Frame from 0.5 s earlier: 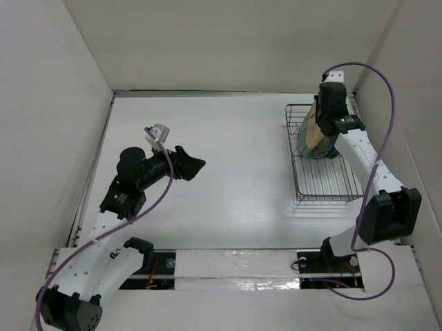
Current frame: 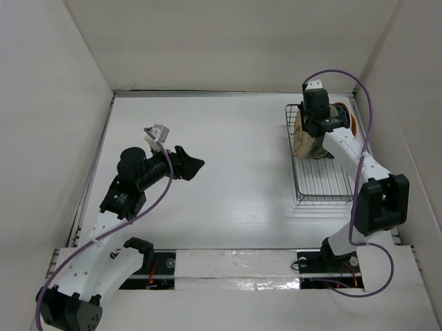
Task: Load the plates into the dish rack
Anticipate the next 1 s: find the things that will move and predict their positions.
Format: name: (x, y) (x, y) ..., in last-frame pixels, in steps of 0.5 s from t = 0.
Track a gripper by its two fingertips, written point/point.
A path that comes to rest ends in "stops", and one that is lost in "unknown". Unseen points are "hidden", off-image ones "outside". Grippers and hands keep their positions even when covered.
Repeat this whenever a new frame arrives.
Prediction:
robot's left gripper: (185, 156)/(203, 161) (181, 155)/(201, 159) (167, 143)/(189, 147)
robot's right gripper: (311, 122)/(314, 122) (298, 123)/(320, 123) (302, 121)/(326, 119)

